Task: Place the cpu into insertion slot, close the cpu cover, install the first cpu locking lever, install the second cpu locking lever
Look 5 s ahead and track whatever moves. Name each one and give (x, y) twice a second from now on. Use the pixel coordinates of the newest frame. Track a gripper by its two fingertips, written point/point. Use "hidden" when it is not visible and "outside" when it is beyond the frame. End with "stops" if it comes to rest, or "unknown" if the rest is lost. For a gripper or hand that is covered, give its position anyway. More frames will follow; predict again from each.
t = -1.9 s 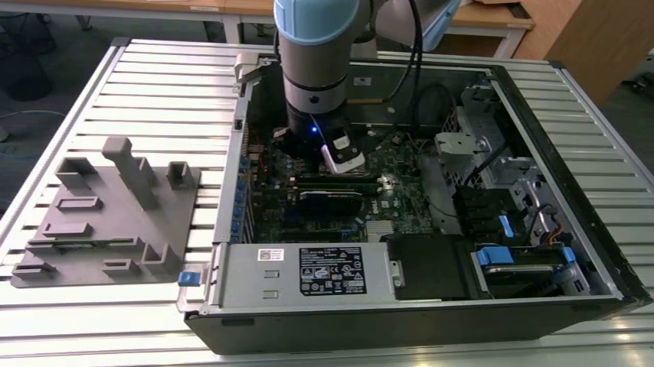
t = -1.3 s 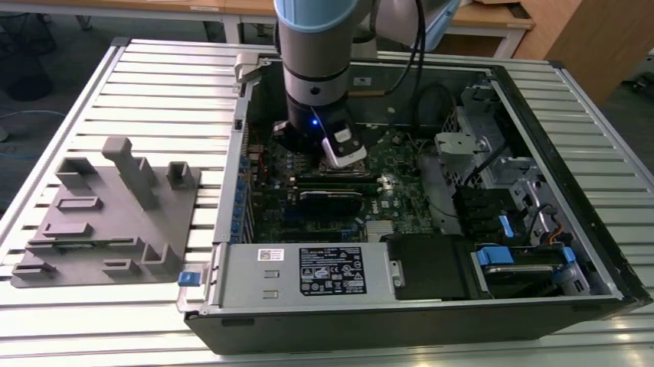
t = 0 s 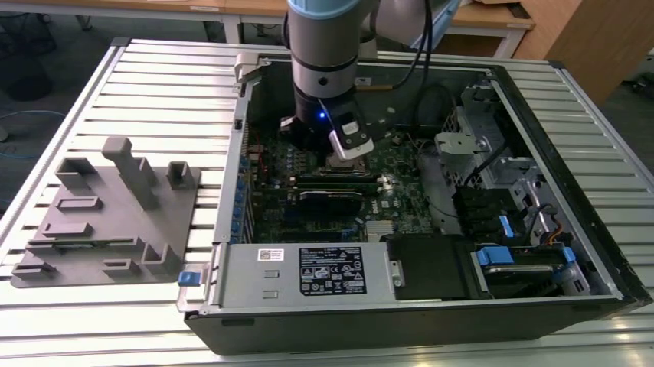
gripper: (323, 169)/(323, 169) (330, 168)/(330, 168) (339, 167)/(338, 167) (346, 167)/(346, 167) (347, 162)/(347, 162) stops

